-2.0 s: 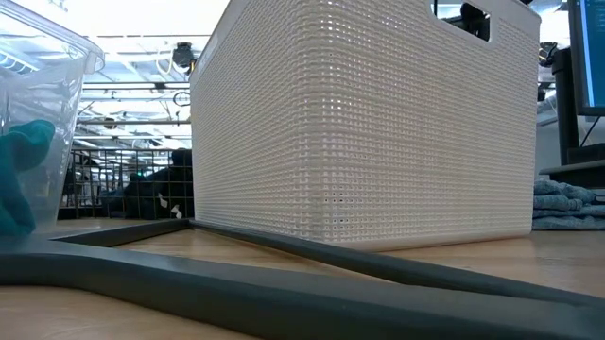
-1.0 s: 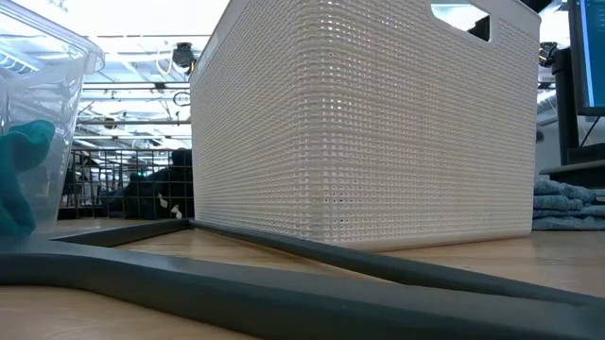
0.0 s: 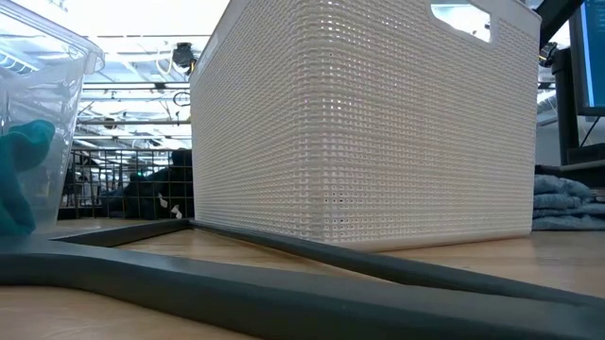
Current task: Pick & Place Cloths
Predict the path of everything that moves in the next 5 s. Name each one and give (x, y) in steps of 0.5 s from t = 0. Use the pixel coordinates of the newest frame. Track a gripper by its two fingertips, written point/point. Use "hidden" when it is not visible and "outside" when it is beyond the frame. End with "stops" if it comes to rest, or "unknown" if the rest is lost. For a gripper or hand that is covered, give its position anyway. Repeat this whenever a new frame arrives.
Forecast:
blue denim cloth: (553, 203) (550, 204) (527, 192) (510, 176) hidden (456, 24) hidden hidden hidden hidden hidden
robot's right gripper: (515, 230)/(533, 230) (491, 207)/(495, 207) (470, 160)/(474, 161) (464, 133)/(467, 135) (450, 68)/(452, 70) outside outside outside outside outside (334, 32)/(336, 36)

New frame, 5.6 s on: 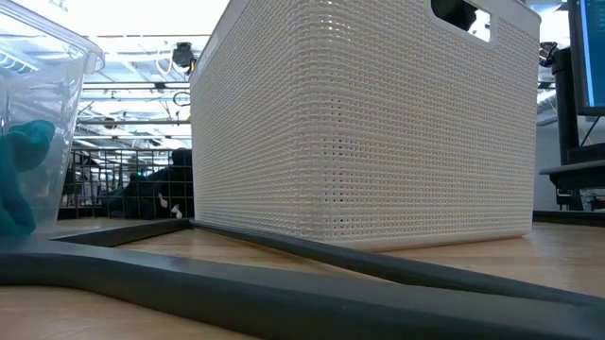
robot's right gripper: (329, 76)/(331, 80) (322, 88)/(327, 96) (314, 76)/(325, 96) (320, 7)/(323, 19) (375, 44)/(376, 45) (392, 97)/(393, 97) (389, 133)/(397, 138) (396, 161)/(413, 169) (405, 172)/(425, 179) (404, 184)/(425, 191) (408, 206)/(429, 211)

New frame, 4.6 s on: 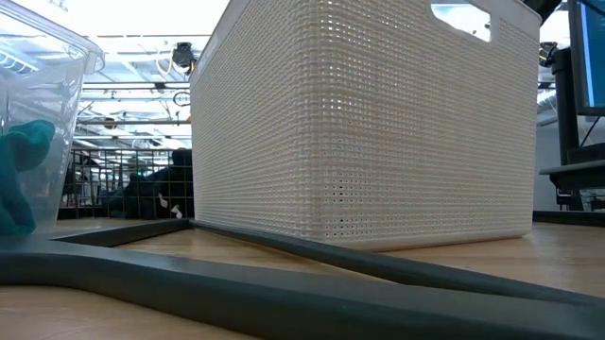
robot's right gripper: (403, 187)/(424, 193) (409, 206)/(428, 211) (411, 206)/(415, 207) (410, 194)/(410, 194) (410, 126)/(410, 126) (407, 63)/(407, 63) outside outside outside outside outside

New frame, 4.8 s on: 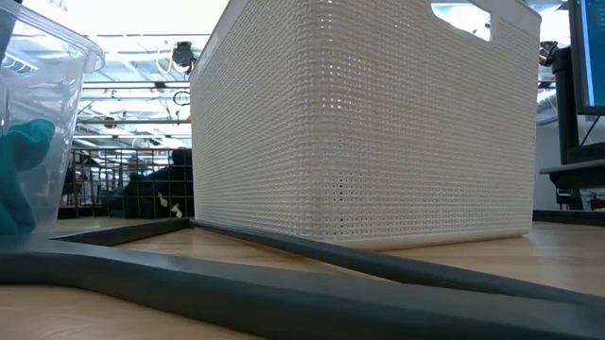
dark red cloth: hidden hidden hidden hidden (196, 49) (180, 87) (164, 125) (145, 149) (131, 151) (126, 160) (119, 173)
robot's left gripper: outside outside outside outside (212, 41)/(212, 41) (193, 89)/(193, 89) (184, 115)/(184, 115) (171, 144)/(171, 144) (145, 149)/(145, 149) (142, 149)/(149, 152) (158, 128)/(173, 130)

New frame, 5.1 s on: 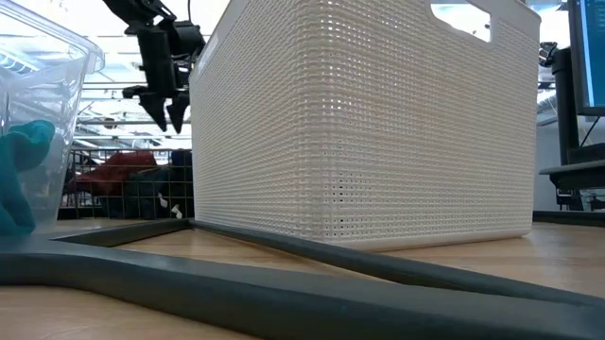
robot's left gripper: (165, 128)/(178, 129) (155, 142)/(156, 142) (144, 160)/(145, 160) (196, 80)/(197, 79) outside outside (157, 26)/(156, 23) (147, 53)/(146, 50) (147, 53)/(147, 50) (140, 20)/(138, 17) (134, 20)/(132, 18)
robot's right gripper: outside outside outside outside outside (443, 10)/(442, 17) (449, 21)/(448, 28) (450, 24)/(450, 30) (450, 23)/(450, 30) (447, 26)/(447, 34) (469, 28)/(469, 38)

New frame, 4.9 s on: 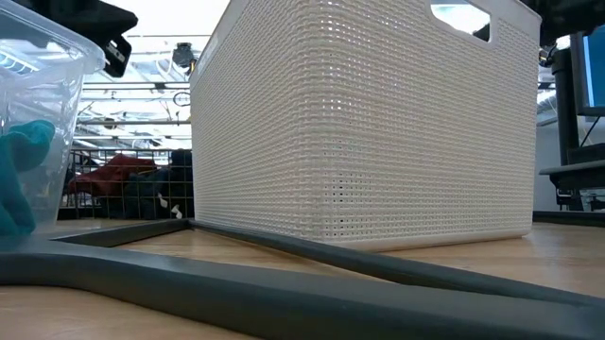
robot's left gripper: (134, 20)/(132, 18) (119, 27)/(116, 25) (109, 24)/(106, 22) (105, 32)/(102, 30) (109, 35)/(106, 34) (125, 58)/(123, 57) stops
robot's right gripper: (461, 35)/(461, 44) (480, 30)/(480, 39) (456, 62)/(458, 69) (451, 90)/(455, 95) stops

